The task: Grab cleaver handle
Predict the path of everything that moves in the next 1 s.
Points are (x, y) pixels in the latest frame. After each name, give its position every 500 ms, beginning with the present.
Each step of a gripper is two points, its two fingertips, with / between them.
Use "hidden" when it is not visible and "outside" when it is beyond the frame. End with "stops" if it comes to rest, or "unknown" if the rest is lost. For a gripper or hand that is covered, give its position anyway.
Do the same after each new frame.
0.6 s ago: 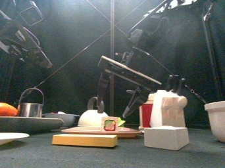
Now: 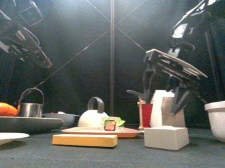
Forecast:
right gripper: (147, 104)/(172, 115) (152, 125)/(176, 130) (159, 132)/(173, 133)

